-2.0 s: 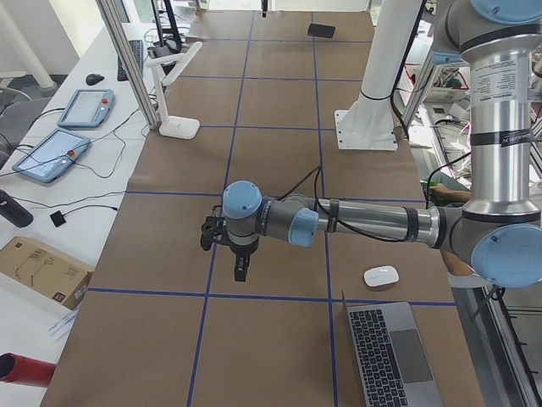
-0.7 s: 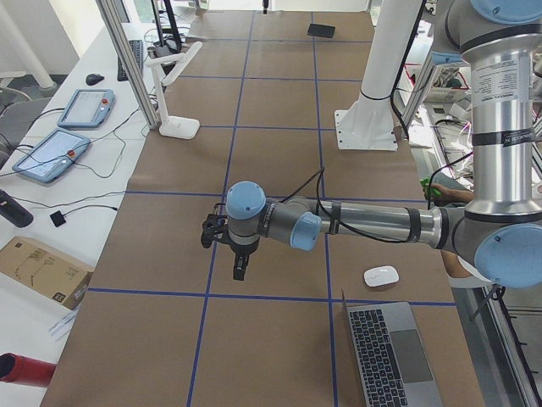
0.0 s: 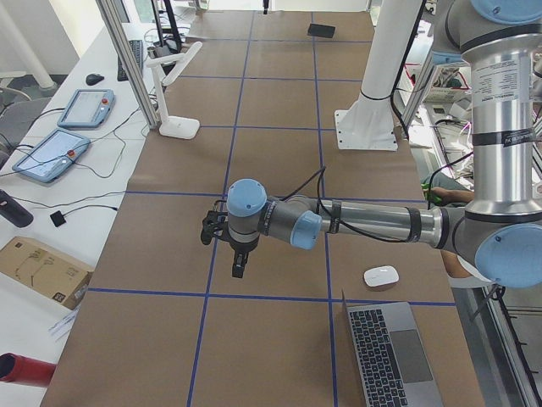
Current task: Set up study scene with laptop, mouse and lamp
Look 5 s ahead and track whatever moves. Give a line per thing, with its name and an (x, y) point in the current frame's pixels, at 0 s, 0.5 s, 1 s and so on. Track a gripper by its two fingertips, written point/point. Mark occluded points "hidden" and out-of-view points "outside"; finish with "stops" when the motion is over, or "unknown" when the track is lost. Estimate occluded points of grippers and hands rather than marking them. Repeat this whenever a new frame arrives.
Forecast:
grey laptop: (390, 356) (390, 356) (390, 356) (390, 356) (390, 356) (390, 356) (390, 356) (390, 356) (364, 352) (328, 347) (293, 340)
robot's left gripper: (239, 272)/(246, 244) (244, 270)/(250, 242) (256, 285)/(258, 256) (307, 327)/(295, 294) (340, 343)/(312, 317) (356, 352)/(323, 334) (364, 355)/(330, 344) (372, 356)/(342, 349) (360, 352)/(349, 349) (328, 340)/(325, 339) (275, 301)/(273, 300)
robot's right gripper: (266, 15)/(265, 8) (266, 15)/(266, 9) (268, 18)/(267, 11) (269, 22)/(268, 16) (270, 24)/(269, 19) (270, 26)/(269, 20) (271, 27)/(269, 22) stops

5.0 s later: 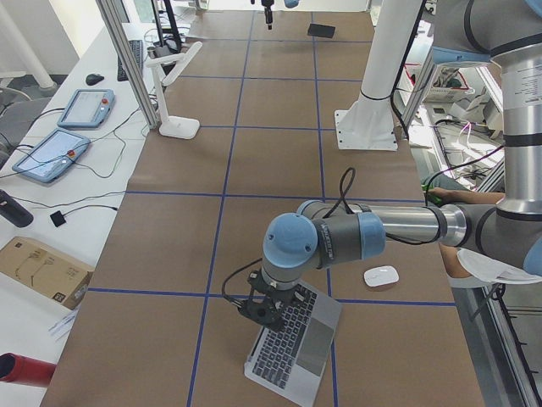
grey laptop: (293, 342) (283, 272) (272, 201) (263, 149) (257, 138) (250, 128) (242, 131) (235, 133) (232, 134) stops
robot's left gripper: (276, 303)/(274, 302) (229, 212)/(227, 211) (234, 137)/(232, 137) (249, 102)/(248, 102) (246, 88)/(245, 88) (232, 91)/(231, 91) (221, 97)/(220, 97) (214, 100)/(212, 100) (211, 102)/(210, 102) (210, 105)/(208, 105) (214, 109)/(200, 106)

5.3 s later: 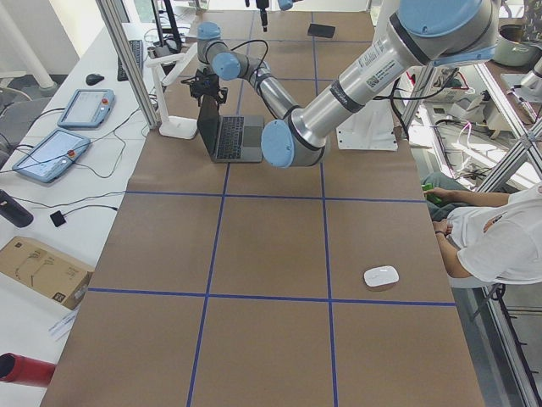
robot's left gripper: (218, 110)/(201, 106) (236, 113)/(218, 109) (260, 129)/(242, 120) (282, 162)/(269, 145) (287, 196)/(285, 173) (277, 230)/(283, 206) (279, 230)/(284, 205) (279, 223)/(283, 197) (279, 219)/(282, 193) (279, 217)/(282, 191) (277, 214)/(279, 188)
robot's right gripper: (266, 32)/(264, 27) (266, 32)/(264, 27) (264, 32)/(262, 26) (268, 30)/(266, 25) (279, 29)/(274, 24) (290, 27)/(283, 22) (303, 30)/(295, 28) (307, 32)/(299, 32) (296, 30)/(288, 30) (294, 20)/(287, 21) (308, 20)/(302, 24)

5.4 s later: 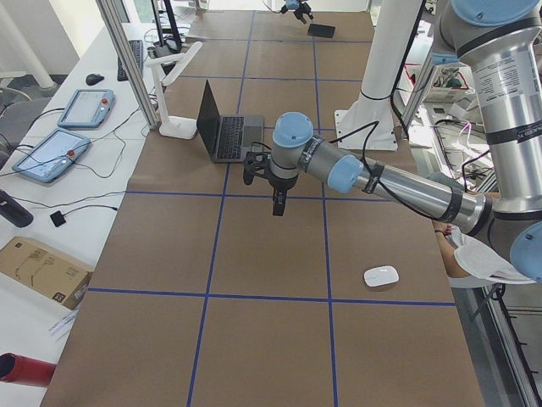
robot's left gripper: (276, 212)/(278, 186) (275, 209)/(278, 183) (275, 206)/(278, 179) (274, 204)/(277, 178) (275, 202)/(277, 176) (275, 200)/(278, 174) stops
robot's right gripper: (313, 20)/(307, 24) (314, 20)/(306, 25) (316, 21)/(308, 26) (318, 22)/(310, 26) (319, 22)/(312, 27) (319, 23)/(312, 28) (318, 26)/(312, 30) (317, 27)/(313, 30) (318, 28)/(314, 31) stops

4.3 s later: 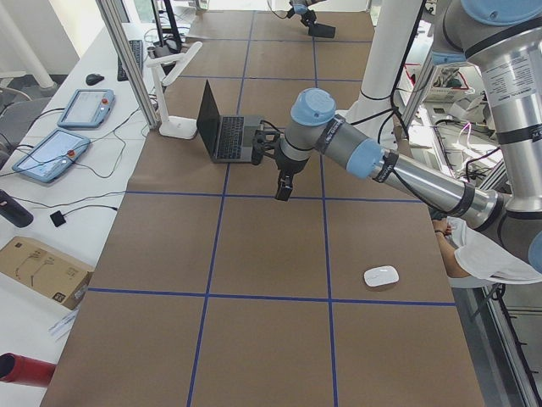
black mouse pad: (321, 31) (322, 30) (316, 30) (307, 31) (287, 33) (268, 37) (261, 55) (257, 67) (253, 78) (254, 87) (254, 94)
robot's left gripper: (278, 198)/(281, 171) (278, 197)/(281, 171) (278, 197)/(281, 171) (278, 198)/(281, 171) (278, 201)/(281, 175) (282, 208)/(283, 181) (282, 213)/(282, 186) stops
robot's right gripper: (318, 29)/(315, 31) (316, 30)/(314, 32) (313, 31)/(313, 31) (304, 26)/(304, 26) (287, 22)/(287, 22) (270, 33)/(270, 33) (260, 52)/(260, 52) (252, 64)/(252, 64) (245, 73)/(245, 73) (246, 82)/(246, 82) (243, 87)/(243, 87)

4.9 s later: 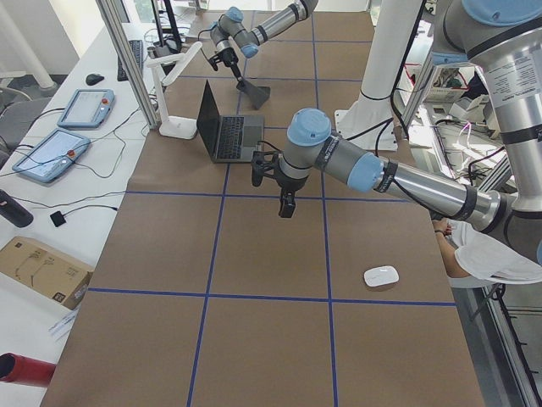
robot's left gripper: (282, 214)/(282, 187) (281, 211)/(282, 184) (281, 210)/(281, 182) (281, 211)/(281, 183) (281, 212)/(281, 184) (282, 213)/(282, 185) (284, 214)/(283, 186) (296, 227)/(294, 199) (316, 251)/(310, 223) (330, 280)/(320, 253) (341, 297)/(330, 270)
robot's right gripper: (244, 86)/(244, 86) (239, 88)/(240, 90) (228, 84)/(233, 92) (220, 83)/(227, 93) (230, 77)/(236, 85) (245, 67)/(252, 70) (256, 51)/(259, 50) (257, 35)/(255, 32) (252, 25)/(250, 21) stops

